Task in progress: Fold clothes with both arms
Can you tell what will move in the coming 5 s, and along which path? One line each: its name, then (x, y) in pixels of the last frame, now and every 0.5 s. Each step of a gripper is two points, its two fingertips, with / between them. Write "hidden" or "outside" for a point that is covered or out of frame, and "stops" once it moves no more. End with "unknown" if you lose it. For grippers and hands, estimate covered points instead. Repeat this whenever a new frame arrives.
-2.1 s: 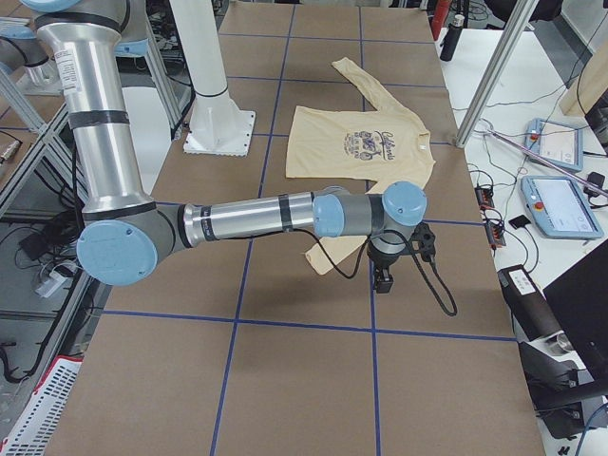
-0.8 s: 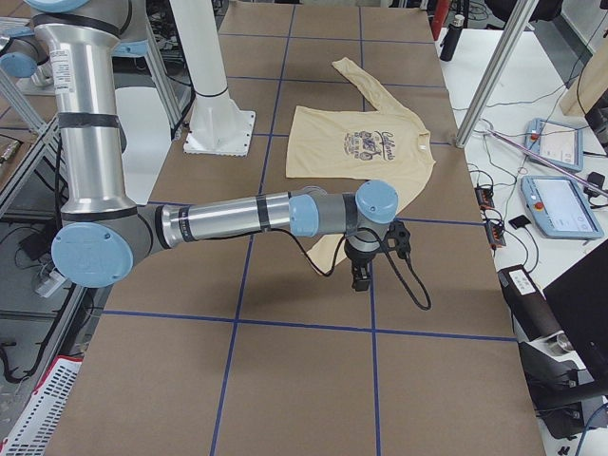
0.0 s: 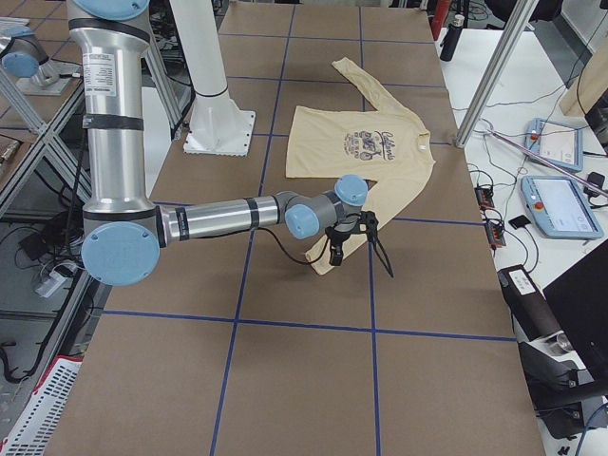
pale yellow long-sleeve shirt: (363, 154) (363, 154) (363, 154) (363, 154) (363, 154) (364, 151) (365, 148) (364, 144) (363, 140) stops
robot's right gripper: (332, 237)/(334, 262) (327, 246)/(324, 270) (327, 254)/(321, 276) (324, 261)/(320, 279) (322, 266)/(322, 269) (341, 225)/(341, 225) (370, 150)/(370, 150) (387, 100)/(387, 100) (384, 85)/(384, 85) (389, 84)/(389, 84) (383, 82)/(383, 82)

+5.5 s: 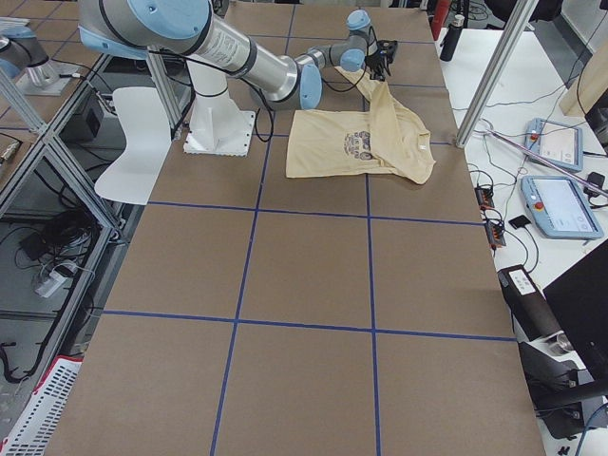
robot's left gripper: outside (356, 10)/(350, 14) (352, 32)/(348, 38) (345, 48)/(342, 54) (345, 55)/(342, 59) (348, 58)/(346, 62) (346, 60)/(346, 60) (350, 59)/(350, 59) (373, 62)/(373, 62) (386, 83)/(386, 83) (389, 110)/(389, 110)
robot's right gripper: (383, 80)/(383, 80) (385, 76)/(384, 79) (389, 59)/(383, 76) (391, 65)/(386, 82) (395, 75)/(390, 93) (404, 98)/(399, 118) (406, 104)/(401, 124) (405, 124)/(400, 147) (399, 169)/(395, 194) (400, 198)/(398, 224) (402, 213)/(400, 239)

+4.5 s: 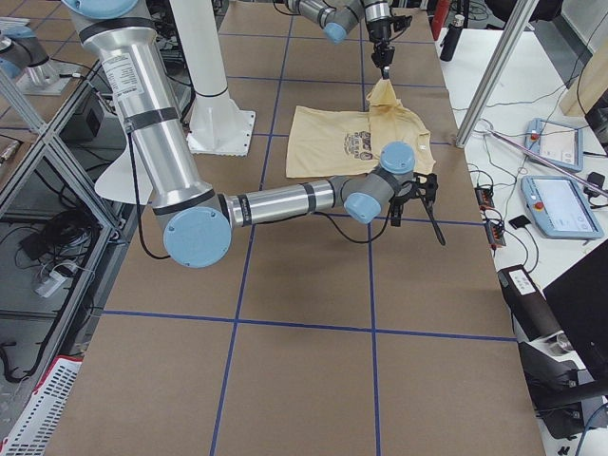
robot's left gripper: (386, 82)/(386, 82) (389, 110)/(389, 110) (395, 125)/(395, 125) (398, 134)/(400, 133) (392, 125)/(402, 121) (371, 93)/(377, 93) (364, 71)/(366, 72) stops
robot's right gripper: (400, 197)/(398, 223) (402, 213)/(400, 239) (401, 218)/(399, 244) (398, 224)/(395, 250) (392, 212)/(386, 236) (358, 169)/(346, 189) (311, 161)/(297, 178) (293, 171)/(279, 186) (290, 169)/(278, 182) (289, 170)/(279, 182) (289, 174)/(285, 179)

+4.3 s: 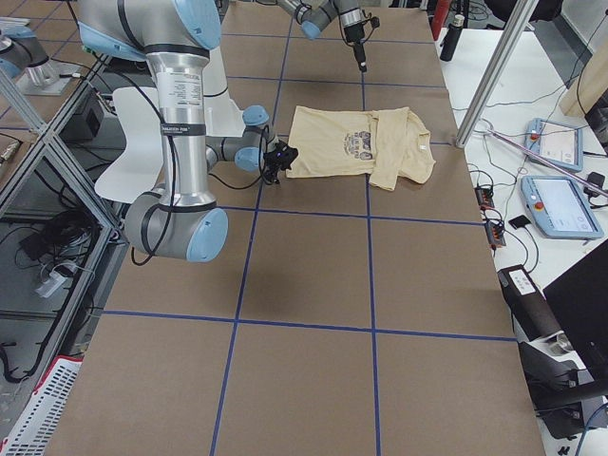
pale yellow long-sleeve shirt: (362, 145) (362, 145) (362, 145) (362, 145) (359, 146) (357, 147) (357, 147) (357, 147) (354, 146) stops
robot's left gripper: (363, 71)/(364, 73) (363, 71)/(364, 73) (363, 71)/(365, 73) (351, 76)/(355, 78) (312, 97)/(316, 100) (295, 106)/(298, 110) (291, 109)/(294, 113) (292, 111)/(293, 113) (294, 107)/(294, 107) (285, 92)/(285, 92) (271, 88)/(271, 88)
robot's right gripper: (289, 170)/(279, 182) (290, 172)/(281, 181) (290, 176)/(290, 176) (288, 173)/(288, 173) (279, 176)/(279, 176) (279, 176)/(279, 176) (279, 176)/(279, 176) (279, 176)/(279, 176) (279, 175)/(279, 175) (273, 167)/(273, 167) (256, 158)/(256, 158)

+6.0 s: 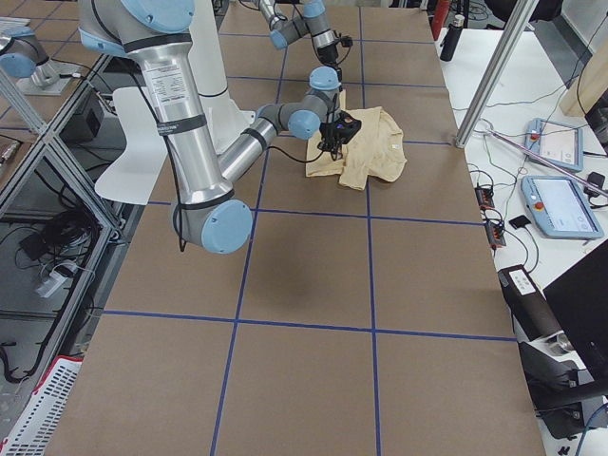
robot's left gripper: (354, 90)/(354, 90) (371, 86)/(371, 86) (379, 97)/(379, 97) (381, 101)/(381, 101) (385, 98)/(386, 99) (395, 82)/(396, 83) (395, 76)/(396, 77) stops
robot's right gripper: (351, 156)/(351, 156) (383, 161)/(383, 161) (392, 168)/(392, 168) (393, 172)/(393, 172) (400, 164)/(398, 167) (403, 144)/(393, 159) (371, 145)/(356, 162) (344, 150)/(328, 165) (341, 154)/(324, 169) (339, 162)/(322, 176) (339, 166)/(324, 179)

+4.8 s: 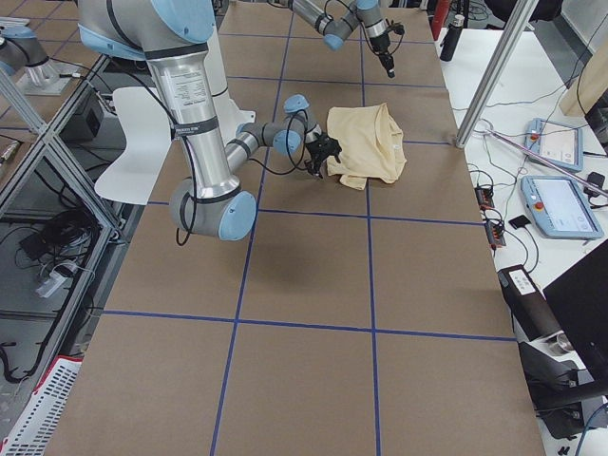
pale yellow long-sleeve shirt: (366, 145) (365, 146) (364, 146) (351, 149) (326, 152) (311, 154) stops
robot's left gripper: (391, 76)/(392, 78) (391, 76)/(392, 78) (391, 77)/(392, 78) (389, 76)/(391, 77) (384, 75)/(386, 76) (362, 76)/(364, 76) (332, 99)/(334, 100) (319, 114)/(321, 116) stops
robot's right gripper: (339, 164)/(323, 178) (337, 170)/(328, 178) (332, 170)/(332, 171) (301, 156)/(301, 157) (261, 147)/(260, 149) (274, 138)/(262, 147) (324, 133)/(308, 148) (350, 142)/(335, 157) (354, 145)/(339, 159) (354, 146)/(339, 161) (355, 150)/(340, 164)

